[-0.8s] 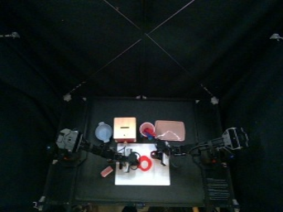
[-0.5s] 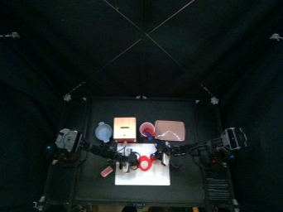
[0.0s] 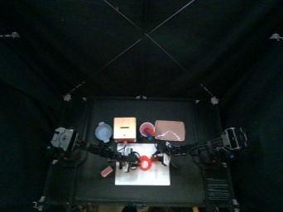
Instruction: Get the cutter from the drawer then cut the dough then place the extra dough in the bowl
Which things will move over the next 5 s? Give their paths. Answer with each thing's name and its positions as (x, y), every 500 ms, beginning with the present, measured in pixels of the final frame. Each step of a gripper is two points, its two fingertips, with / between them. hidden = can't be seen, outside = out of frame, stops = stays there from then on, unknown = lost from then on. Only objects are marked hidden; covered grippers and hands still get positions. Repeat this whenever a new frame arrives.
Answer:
red dough ring: (145, 163) (145, 163) (145, 163) (145, 163) (145, 163) (145, 163) (145, 163) (145, 163) (145, 163) (143, 162) (139, 159)
robot's left gripper: (141, 158)/(140, 166) (141, 158)/(140, 166) (141, 156)/(140, 164) (143, 151)/(144, 161) (144, 152)/(144, 161) (144, 153)/(144, 162) (144, 153)/(143, 163) (144, 153)/(143, 162) (143, 153)/(143, 162) (144, 154)/(143, 161) (140, 151)/(139, 158)
robot's right gripper: (153, 160)/(154, 153) (153, 161)/(154, 152) (155, 161)/(156, 152) (155, 161)/(156, 152) (156, 161)/(157, 152) (158, 161)/(159, 152) stops

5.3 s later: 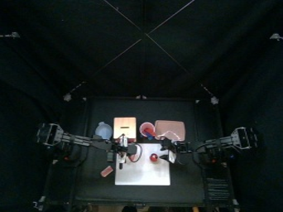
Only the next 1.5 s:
red dough ring: (131, 155) (116, 151) (108, 143) (102, 135)
robot's left gripper: (135, 148)/(134, 156) (117, 142)/(116, 150) (107, 130)/(107, 138) (101, 123)/(103, 131)

